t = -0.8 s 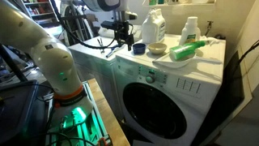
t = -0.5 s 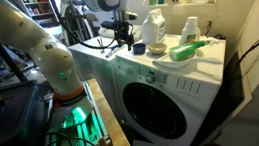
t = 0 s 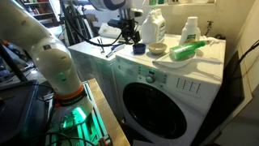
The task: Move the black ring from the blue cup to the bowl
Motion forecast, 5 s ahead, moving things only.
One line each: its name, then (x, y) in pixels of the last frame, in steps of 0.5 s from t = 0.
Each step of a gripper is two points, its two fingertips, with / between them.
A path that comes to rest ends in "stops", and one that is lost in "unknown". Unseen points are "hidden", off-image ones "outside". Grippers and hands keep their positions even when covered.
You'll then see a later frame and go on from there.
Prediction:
blue cup: (139, 49) (139, 49) (139, 48) (140, 48) (137, 43) (137, 38) (142, 36) (152, 34) (161, 35) (162, 37) (161, 37)
gripper: (136, 48)/(128, 45) (144, 50)/(139, 46) (145, 52)/(141, 49) (143, 51)/(143, 51) (143, 48)/(143, 48) (141, 40)/(141, 40) (148, 34)/(148, 34) (159, 30)/(158, 31) (167, 27)/(166, 27) (165, 24)/(165, 25) (164, 30)/(164, 31)

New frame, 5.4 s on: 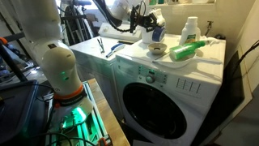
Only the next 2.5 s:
blue cup: (158, 34) (148, 34) (140, 41) (135, 47) (136, 49) (137, 49)
gripper: (161, 26)/(161, 27) (153, 27)/(152, 28) (146, 40)/(145, 40) (141, 48)/(141, 48) (143, 49)/(140, 49) (147, 39)/(139, 38)

